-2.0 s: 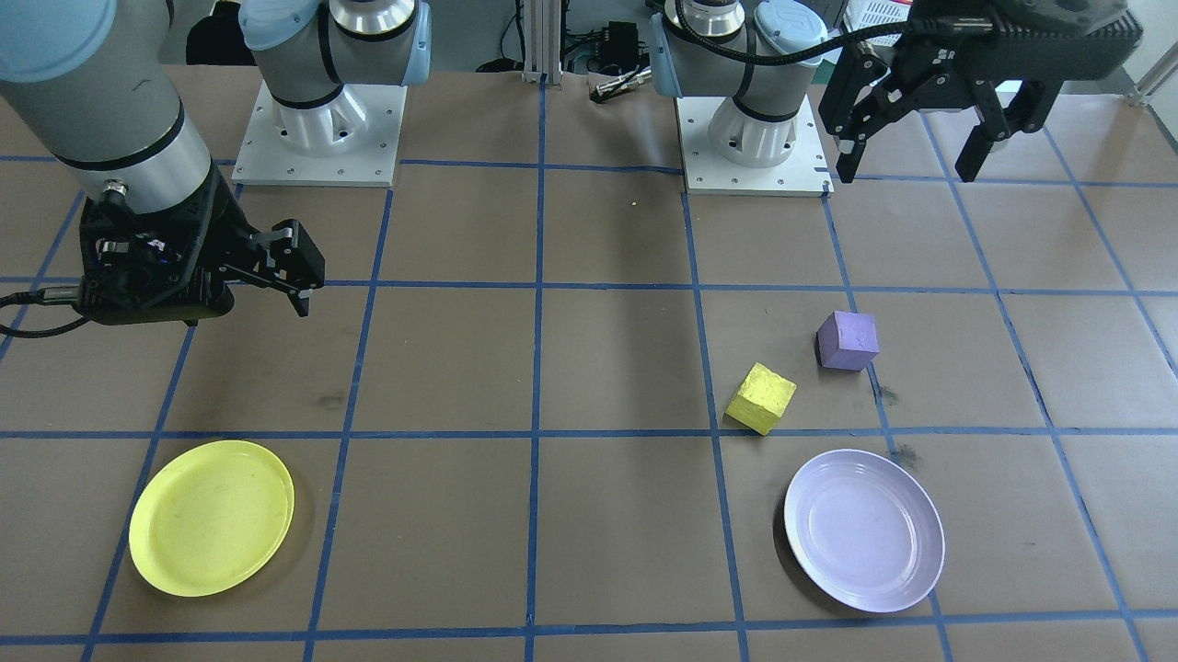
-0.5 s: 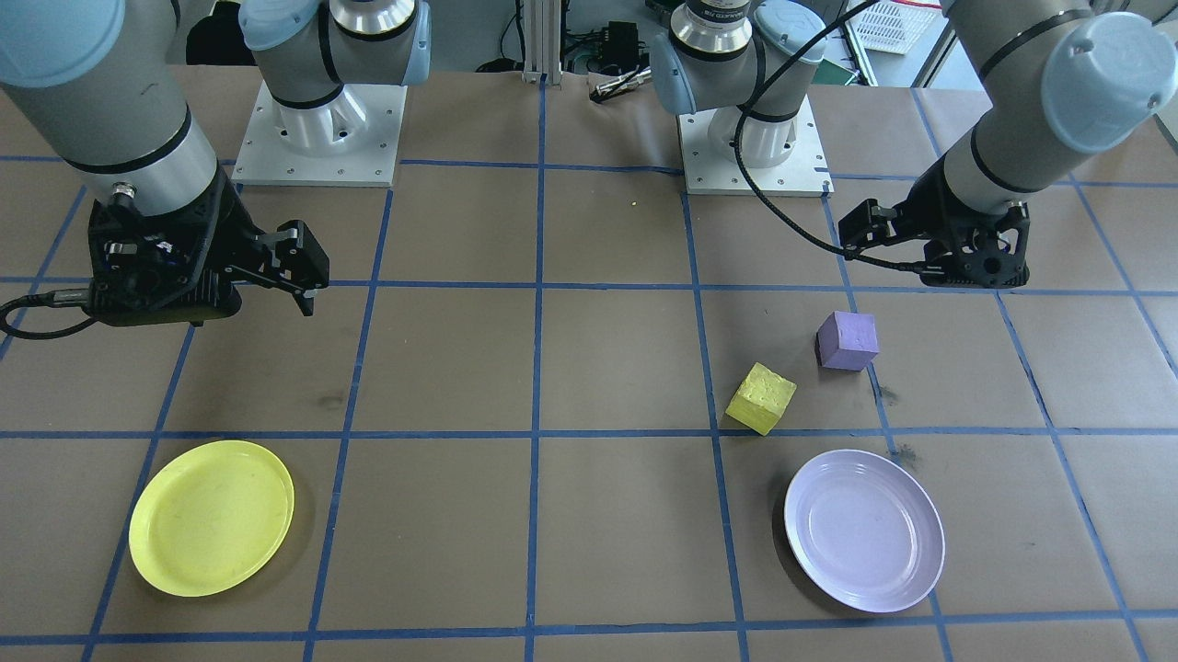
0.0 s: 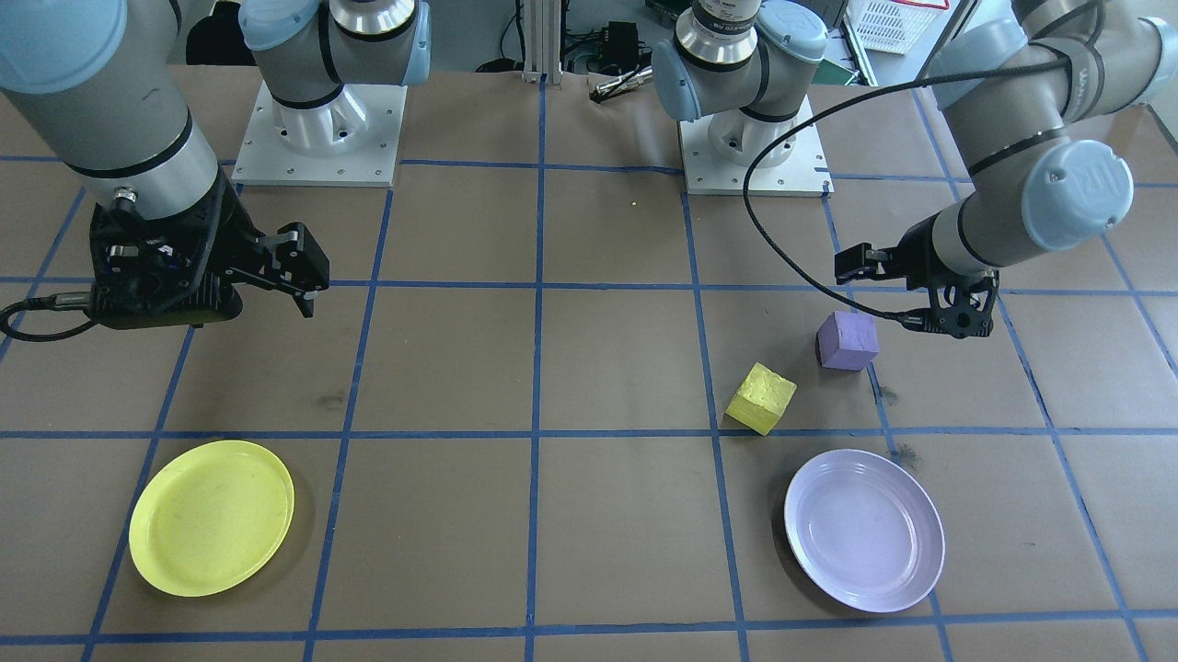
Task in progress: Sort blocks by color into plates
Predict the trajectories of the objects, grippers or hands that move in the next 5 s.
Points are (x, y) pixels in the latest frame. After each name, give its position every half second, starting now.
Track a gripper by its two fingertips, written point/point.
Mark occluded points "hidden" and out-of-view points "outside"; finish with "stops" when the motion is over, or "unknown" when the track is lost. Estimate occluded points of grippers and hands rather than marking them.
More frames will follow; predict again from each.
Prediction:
purple block: (849, 340) (849, 340) (849, 340) (847, 340) (854, 346) (883, 367) (911, 391) (907, 462) (903, 511) (899, 543) (893, 549)
right gripper: (841, 283)/(917, 289) (834, 302)/(904, 308) (828, 321)/(891, 327) (824, 335)/(880, 340) (836, 340)/(884, 346) (867, 358)/(915, 365) (896, 380)/(944, 388) (895, 452)/(943, 460) (885, 493)/(941, 502) (871, 507)/(939, 518) (871, 470)/(945, 478)

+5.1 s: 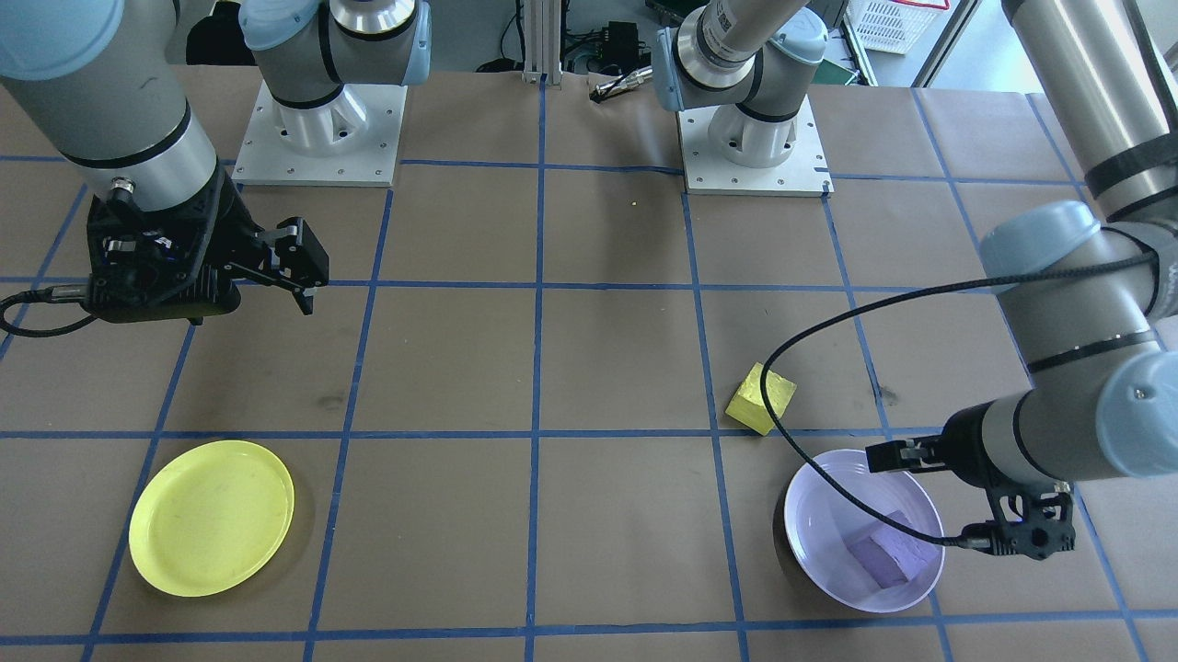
yellow block: (760, 397) (760, 397) (760, 397) (760, 397) (761, 398) (764, 403) (717, 392) (631, 369) (545, 346) (517, 357) (499, 374)
right gripper: (871, 465)/(946, 473) (793, 403)/(854, 426) (764, 383)/(819, 414) (749, 378)/(802, 412) (739, 375)/(789, 411) (744, 383)/(788, 414) (696, 377)/(740, 400) (608, 360)/(656, 372) (520, 343)/(572, 344) (489, 351)/(548, 352) (468, 364)/(535, 366)

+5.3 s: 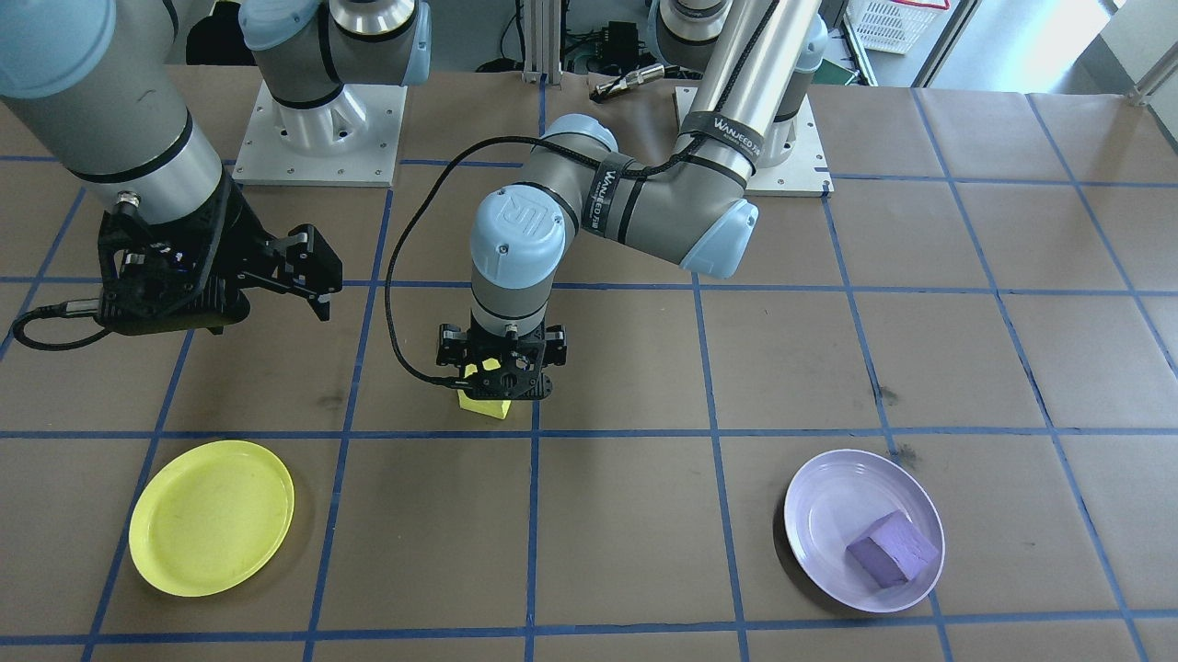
yellow block: (488, 384) (488, 384) (488, 384) (488, 384) (488, 384) (488, 384) (488, 384) (488, 384) (490, 393) (450, 420) (334, 481)
left gripper: (324, 320)/(217, 333) (326, 322)/(224, 334) (341, 326)/(243, 335) (396, 341)/(309, 343) (471, 375)/(398, 372) (508, 391)/(443, 385) (514, 392)/(451, 385) (520, 393)/(459, 386) (522, 400)/(462, 392) (480, 424)/(422, 419) (361, 481)/(304, 481)
right gripper: (455, 371)/(526, 375) (602, 361)/(682, 362) (744, 341)/(831, 337) (830, 306)/(926, 293) (822, 294)/(922, 284) (819, 286)/(920, 278) (819, 282)/(920, 274) stops

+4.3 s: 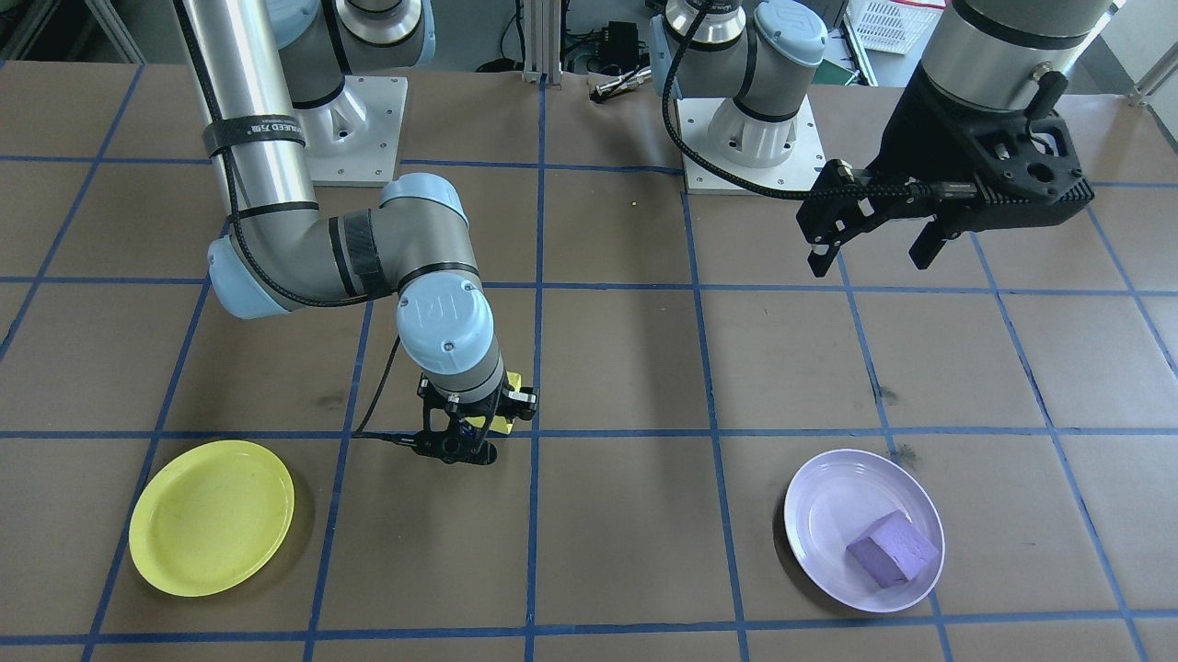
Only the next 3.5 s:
yellow block: (491, 399) (375, 460) (280, 505) (239, 511) (201, 517) stops
left gripper: (523, 405)/(464, 397) (404, 461)/(346, 459) (306, 503)/(248, 506) (268, 507)/(204, 512) (232, 508)/(162, 515) (242, 439)/(157, 447) (252, 370)/(153, 379) (261, 307)/(149, 316)

